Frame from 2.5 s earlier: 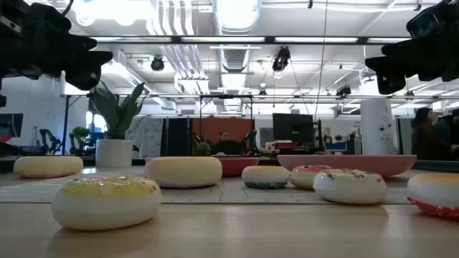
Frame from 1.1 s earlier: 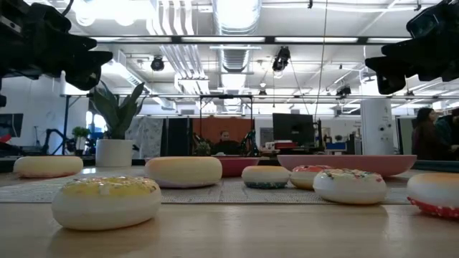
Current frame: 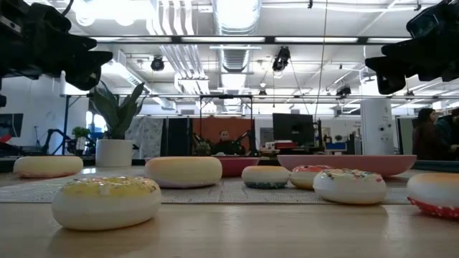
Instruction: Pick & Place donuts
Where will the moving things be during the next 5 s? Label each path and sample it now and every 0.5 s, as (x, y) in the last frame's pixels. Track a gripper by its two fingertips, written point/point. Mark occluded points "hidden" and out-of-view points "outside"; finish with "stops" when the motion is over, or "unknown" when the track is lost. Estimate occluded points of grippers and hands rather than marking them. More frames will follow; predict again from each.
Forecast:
robot's right gripper: (381, 53)/(367, 63) (381, 53)/(367, 63) (381, 53)/(367, 63) (381, 53)/(367, 63) (381, 53)/(367, 63) (381, 51)/(367, 61) (380, 49)/(367, 61) (382, 11)/(368, 27) (383, 1)/(369, 20) (360, 59)/(359, 78) (390, 37)/(392, 58)

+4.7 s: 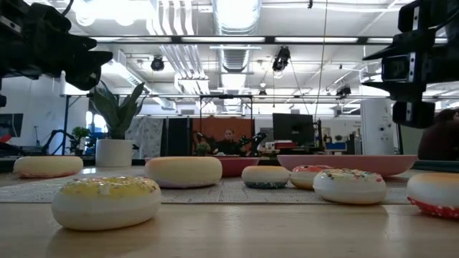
large red-frosted donut: (446, 196) (446, 196) (446, 196) (446, 196) (446, 195) (447, 195) (448, 192) (426, 157) (318, 60) (300, 40) (281, 20)
robot's left gripper: (108, 62)/(97, 53) (108, 62)/(96, 53) (108, 62)/(97, 53) (108, 62)/(96, 53) (108, 62)/(97, 53) (108, 62)/(96, 53) (108, 62)/(97, 53) (108, 62)/(97, 53) (108, 62)/(96, 53) (110, 43)/(98, 31) outside
robot's right gripper: (364, 63)/(364, 84) (404, 36)/(408, 59) outside outside outside outside outside outside (307, 56)/(307, 56) (289, 41)/(289, 41) (278, 13)/(278, 13)

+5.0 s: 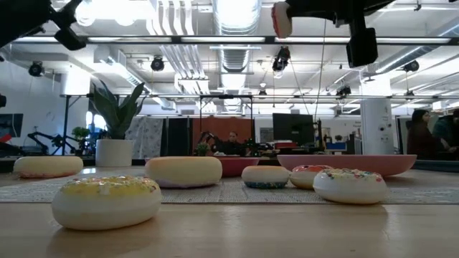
large red-frosted donut: (281, 20) hidden hidden hidden hidden hidden hidden hidden hidden hidden (193, 145)
robot's left gripper: outside (120, 14)/outside outside outside outside outside outside outside outside (218, 71)/(218, 70) (189, 148)/(189, 148)
robot's right gripper: (278, 13)/(278, 13) outside outside outside outside outside outside outside outside outside/(282, 22) (262, 25)/(277, 46)

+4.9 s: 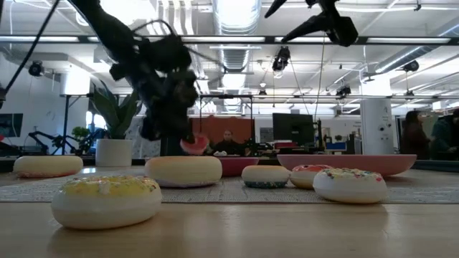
large red-frosted donut: (194, 143) (187, 150) (181, 157) (171, 161) hidden hidden hidden hidden hidden hidden hidden
small red-frosted donut: (313, 177) (313, 177) (313, 177) (313, 177) (313, 177) (313, 177) (313, 177) (313, 177) (310, 177) (282, 146) (233, 113)
small blue-frosted donut: (265, 177) (265, 177) (265, 177) (265, 177) (265, 177) (265, 177) (265, 177) (265, 177) (264, 177) (259, 177) (256, 177)
magenta bowl: (203, 167) (201, 167) (200, 166) (190, 166) stops
robot's left gripper: (189, 142)/(190, 142) (181, 158)/(181, 158) (181, 153)/(181, 153) (166, 158)/(167, 158) (159, 148)/(164, 146) (162, 114)/(164, 110) (163, 107)/(164, 103) (163, 107)/(164, 103) (162, 107)/(164, 103) (160, 105)/(162, 101) (139, 84)/(141, 78)
robot's right gripper: (265, 21)/(280, 42) (251, 27)/(267, 48) (251, 29)/(266, 50) (251, 30)/(267, 51) (251, 32)/(266, 52) (301, 71)/(309, 91) (320, 144)/(317, 149) (309, 146)/(311, 147) (308, 174)/(313, 172) (293, 137)/(293, 137) (227, 112)/(227, 112)

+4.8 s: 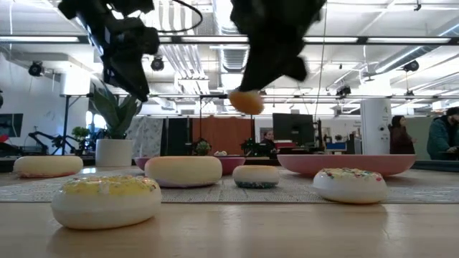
small red-frosted donut: (246, 101) (214, 132) (187, 153) hidden hidden hidden hidden hidden hidden hidden hidden
small blue-frosted donut: (256, 177) (256, 177) (256, 177) (256, 177) (256, 177) (256, 177) (256, 177) (256, 177) (255, 176) (232, 121) (208, 70)
robot's left gripper: (144, 95)/(146, 90) (137, 74)/(140, 68) (134, 75)/(138, 68) (124, 71)/(128, 65) (118, 77)/(121, 70) (119, 83)/(122, 76) (118, 84)/(121, 77) (118, 84)/(121, 77) (118, 84)/(121, 77) (118, 83)/(121, 76) (156, 53)/(156, 44)
robot's right gripper: (241, 97)/(241, 97) (210, 128)/(210, 128) (185, 148)/(185, 148) (189, 141)/(194, 140) (238, 110)/(232, 114) (305, 144)/(284, 144) (276, 159)/(260, 151) (273, 191)/(260, 183) (258, 180)/(256, 178) (232, 124)/(232, 124) (204, 50)/(205, 50)

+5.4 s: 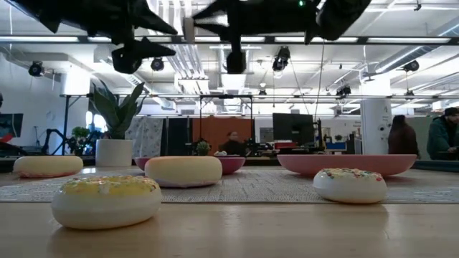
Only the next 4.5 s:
small blue-frosted donut: (189, 29) hidden hidden hidden hidden (182, 31) (176, 82) (170, 134) (164, 156) (163, 157)
robot's left gripper: (174, 46)/(175, 30) outside outside outside outside (181, 54)/(181, 53) (170, 140)/(170, 139) (167, 152)/(171, 149) (158, 149)/(163, 146) (161, 131)/(165, 129)
robot's right gripper: (187, 21)/(187, 22) outside outside outside outside (202, 12)/(206, 30) (226, 30)/(235, 47) (223, 37)/(233, 54) (224, 39)/(234, 57) (235, 51)/(247, 69)

